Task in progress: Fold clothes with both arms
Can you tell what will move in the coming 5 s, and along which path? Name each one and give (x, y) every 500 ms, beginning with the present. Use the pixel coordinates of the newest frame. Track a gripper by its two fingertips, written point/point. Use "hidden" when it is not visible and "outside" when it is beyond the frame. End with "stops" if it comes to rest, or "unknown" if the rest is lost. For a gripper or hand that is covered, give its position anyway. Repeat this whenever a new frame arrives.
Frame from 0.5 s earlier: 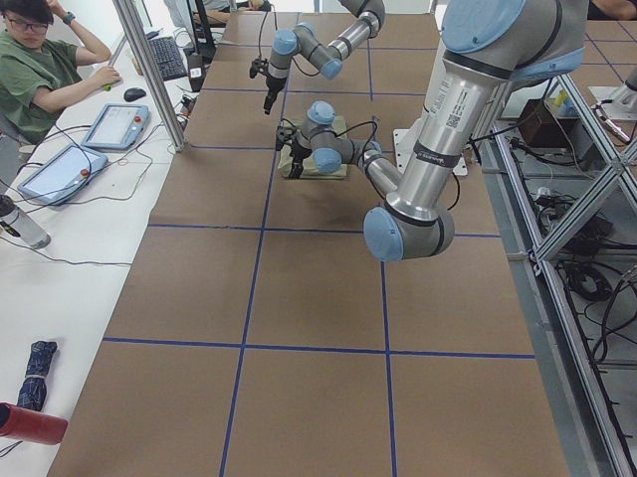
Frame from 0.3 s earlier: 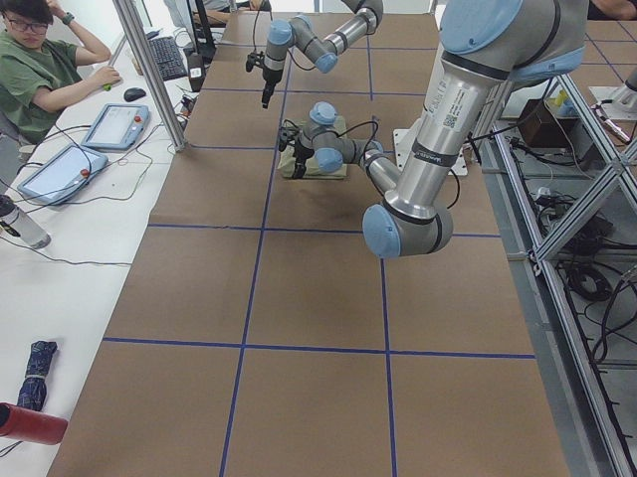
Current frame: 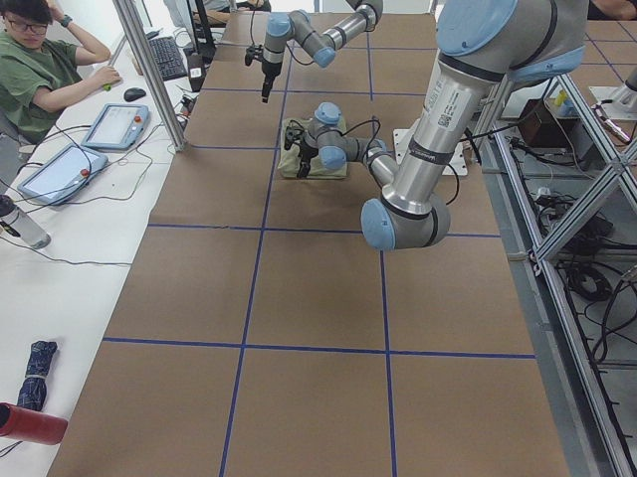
olive green folded shirt: (314, 148) (302, 154) (292, 160) stops
robot's left gripper: (299, 177)/(300, 158) (287, 181)/(288, 163) (268, 193)/(269, 176) (256, 178)/(261, 161) (240, 185)/(253, 168) (206, 247)/(232, 229) (236, 338)/(255, 307) (258, 354)/(271, 319) (259, 343)/(271, 308) stops
robot's right gripper: (264, 102)/(269, 90) (264, 102)/(269, 89) (266, 101)/(270, 88) (265, 85)/(268, 73) (268, 39)/(266, 29) outside (311, 3)/outside stops

